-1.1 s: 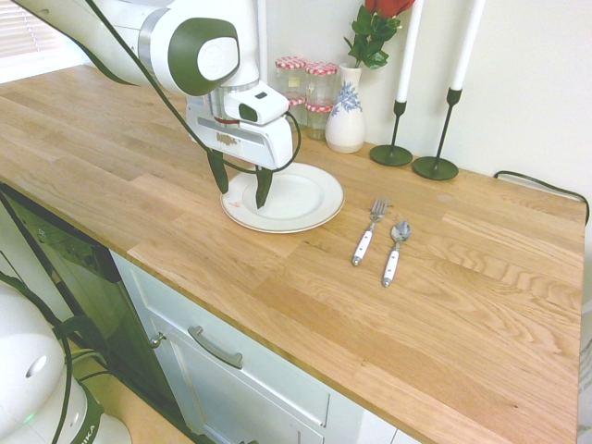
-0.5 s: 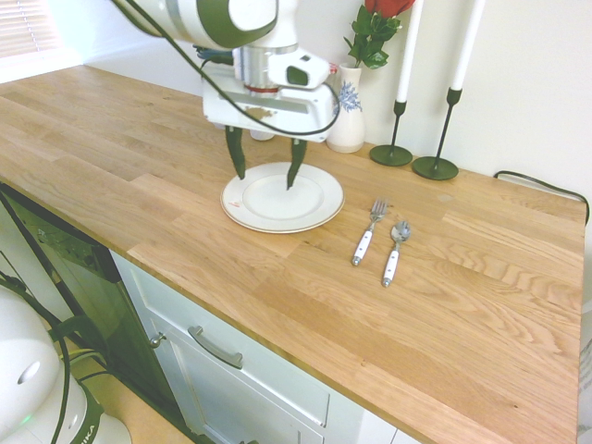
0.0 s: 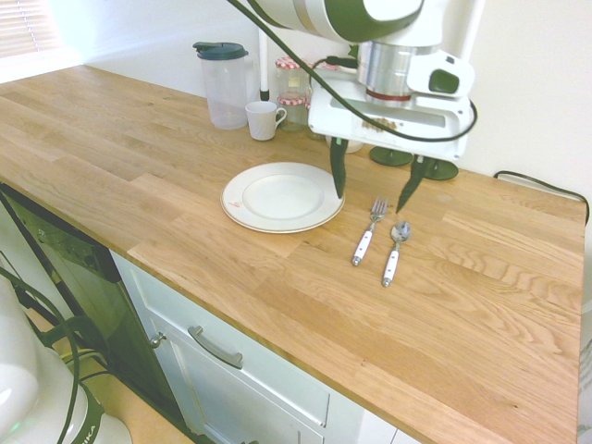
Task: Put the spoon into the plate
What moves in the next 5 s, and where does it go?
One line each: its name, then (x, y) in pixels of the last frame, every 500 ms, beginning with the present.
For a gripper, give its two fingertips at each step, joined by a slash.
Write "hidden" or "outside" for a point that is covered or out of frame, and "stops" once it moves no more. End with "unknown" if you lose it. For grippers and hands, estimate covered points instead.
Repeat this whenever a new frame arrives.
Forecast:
spoon with white handle: (395, 253) (395, 253) (395, 253) (395, 253) (395, 253) (395, 253) (399, 254) (404, 252) (385, 225) (339, 163) (290, 151)
robot gripper with black fingers: (340, 198)/(397, 213) (363, 231)/(419, 247) (364, 246)/(417, 262) (360, 258)/(413, 274) (365, 262)/(414, 276) (376, 261)/(416, 273) (389, 264)/(409, 271) (394, 265)/(404, 269) (375, 238)/(384, 241) (326, 172)/(335, 176) (277, 160)/(286, 163)

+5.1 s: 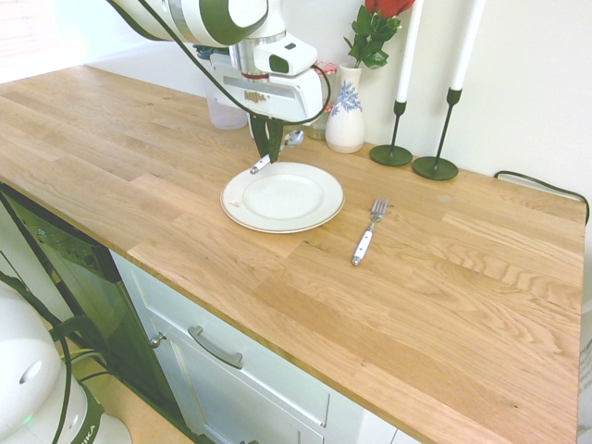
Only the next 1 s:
spoon with white handle: (278, 152) (265, 173) (270, 181)
robot gripper with black fingers: (265, 160)/(273, 163) (253, 181)/(260, 184) (258, 188)/(265, 191)

